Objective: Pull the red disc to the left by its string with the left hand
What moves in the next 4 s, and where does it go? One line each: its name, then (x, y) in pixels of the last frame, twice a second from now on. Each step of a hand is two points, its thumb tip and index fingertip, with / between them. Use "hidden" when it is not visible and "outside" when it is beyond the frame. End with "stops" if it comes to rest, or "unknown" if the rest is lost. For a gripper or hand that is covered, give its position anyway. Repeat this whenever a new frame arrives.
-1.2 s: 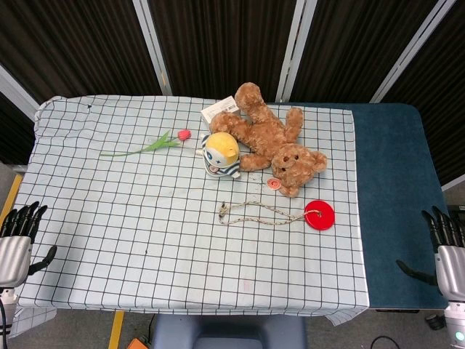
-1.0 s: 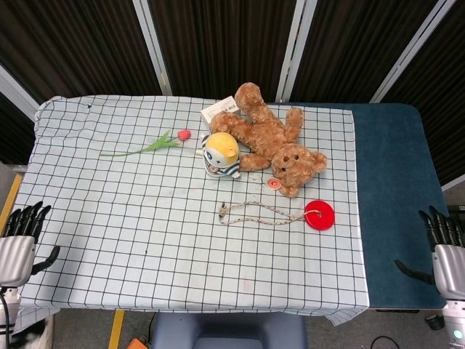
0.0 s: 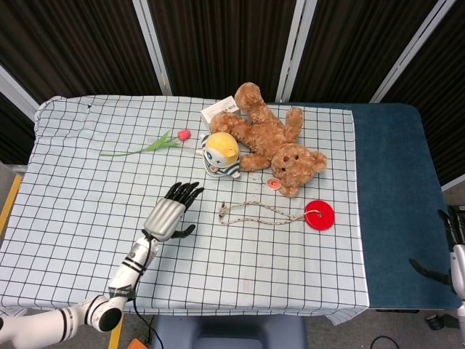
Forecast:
red disc with string: (319, 215) (319, 215) (319, 215) (319, 215) (319, 215) (292, 216) (222, 217) (150, 219) (93, 214)
left robot hand: (194, 225)/(203, 189) (219, 219)/(229, 184) (234, 219)/(243, 186) (233, 217)/(238, 196) (228, 216)/(230, 206) (193, 213)/(193, 207) (113, 204)/(112, 199) (32, 192)/(29, 186) outside
right robot hand: (410, 260)/(439, 211) (412, 260)/(442, 212) (416, 260)/(447, 213) (419, 261)/(450, 213) (421, 261)/(452, 213) (417, 259)/(447, 212) (408, 258)/(435, 210) (399, 258)/(423, 209) (395, 257)/(417, 209)

